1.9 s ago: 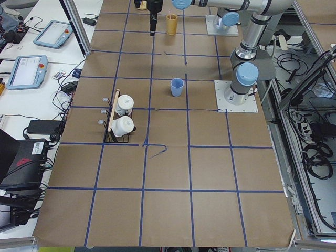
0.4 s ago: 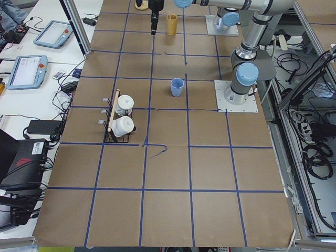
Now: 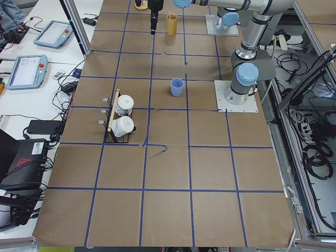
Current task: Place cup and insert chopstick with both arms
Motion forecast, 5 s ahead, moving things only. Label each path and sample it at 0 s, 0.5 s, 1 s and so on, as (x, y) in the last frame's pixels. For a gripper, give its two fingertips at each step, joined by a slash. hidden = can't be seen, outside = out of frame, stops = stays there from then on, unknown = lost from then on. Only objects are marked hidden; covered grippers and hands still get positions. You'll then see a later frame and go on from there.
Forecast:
robot's left gripper: (153, 35)/(153, 25) (153, 35)/(153, 25) (152, 35)/(153, 25) (153, 35)/(154, 25) (154, 36)/(155, 25) (157, 36)/(157, 25) (158, 36)/(158, 26) (157, 38)/(159, 28) (157, 53)/(160, 42) (162, 76)/(163, 64) (172, 91)/(172, 79)
robot's right gripper: outside outside outside outside outside outside (164, 8)/(173, 4) (163, 15)/(173, 11) (165, 17)/(174, 14) (167, 19)/(172, 17) (169, 18)/(170, 17)

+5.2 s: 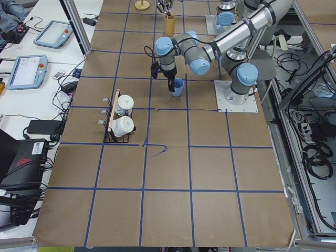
light blue cup: (177, 87) (176, 85) (174, 81) (171, 77) (171, 67) (173, 51) stops
pink chopstick: (170, 21) (168, 15) (166, 10) (165, 5) hidden hidden hidden hidden hidden hidden hidden
robot's left gripper: (175, 92)/(174, 80) (180, 94)/(179, 83) (182, 94)/(181, 88) (177, 88)/(177, 87) (173, 66)/(172, 65) (176, 51)/(176, 51) (178, 49)/(178, 49) (179, 50)/(179, 49) (178, 49)/(177, 45) (173, 46)/(173, 37) (163, 46)/(166, 36)
robot's right gripper: (169, 17)/(169, 17) (168, 11)/(168, 11) (169, 4)/(169, 4) (168, 2)/(168, 2) outside outside outside outside outside outside outside

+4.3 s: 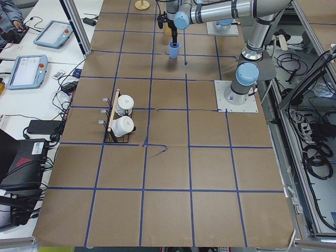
pink chopstick: hidden hidden hidden (172, 25) (173, 30) (173, 35) (173, 40) (173, 46) stops
robot's left gripper: (175, 47)/(175, 38) (165, 47)/(168, 38) (164, 46)/(167, 36) (155, 40)/(158, 30) (154, 40)/(156, 30) (154, 39)/(154, 29) stops
robot's right gripper: outside outside (169, 3)/(170, 2) (174, 15)/(175, 15) (176, 23)/(177, 23) (175, 26)/(177, 26) (172, 28)/(181, 25) (166, 22)/(177, 19) (158, 10)/(168, 7) (160, 1)/outside outside

